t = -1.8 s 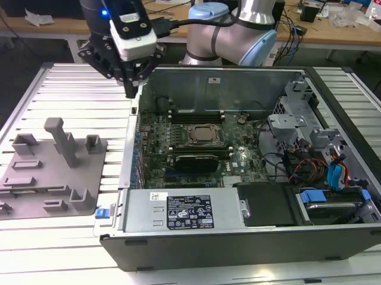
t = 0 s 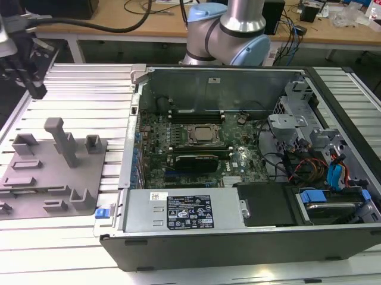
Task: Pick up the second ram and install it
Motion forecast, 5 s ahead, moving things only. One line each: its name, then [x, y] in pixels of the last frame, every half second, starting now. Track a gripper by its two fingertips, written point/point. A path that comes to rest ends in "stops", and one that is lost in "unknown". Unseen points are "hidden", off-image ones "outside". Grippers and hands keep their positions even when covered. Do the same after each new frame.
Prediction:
gripper: [41, 95]/[41, 95] [27, 99]/[27, 99] [13, 113]/[12, 113] [11, 115]/[10, 115] [11, 115]/[10, 115] [10, 115]/[10, 115] [9, 115]/[8, 115] [8, 116]/[7, 116] stops

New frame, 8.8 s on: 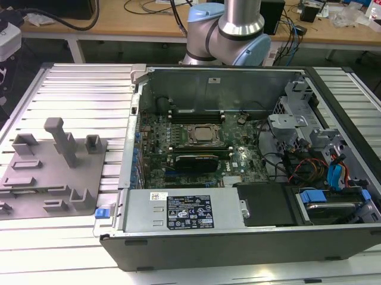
gripper: [5, 117]/[5, 117] [5, 117]/[5, 117] [5, 117]/[4, 117] [5, 117]/[4, 117] [4, 117]/[4, 117] [4, 117]/[4, 117] [4, 117]/[3, 117] [3, 117]/[3, 117] [3, 118]/[3, 118] [5, 115]/[1, 121] [6, 112]/outside

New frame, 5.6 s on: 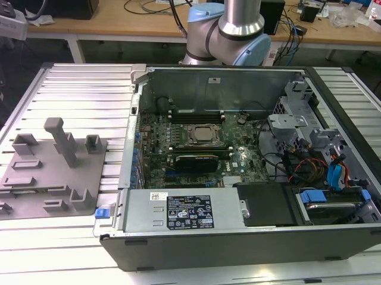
gripper: [5, 115]/outside [5, 117]/outside [6, 120]/outside [7, 122]/[0, 134] [8, 124]/[1, 135] [9, 125]/[2, 137] [11, 128]/[4, 140] [13, 133]/[7, 145] [17, 139]/[11, 150] [19, 143]/[14, 154] [22, 146]/[16, 158]

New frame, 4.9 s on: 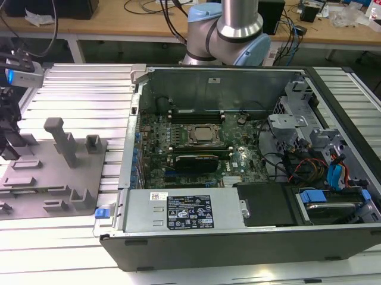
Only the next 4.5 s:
gripper: [21, 146]/[16, 157] [24, 151]/[18, 162] [23, 163]/[18, 175] [26, 167]/[21, 179] [28, 171]/[23, 182] [31, 174]/[26, 186] [34, 179]/[30, 190] [34, 183]/[30, 194] [34, 184]/[31, 194] [33, 189]/[32, 190]

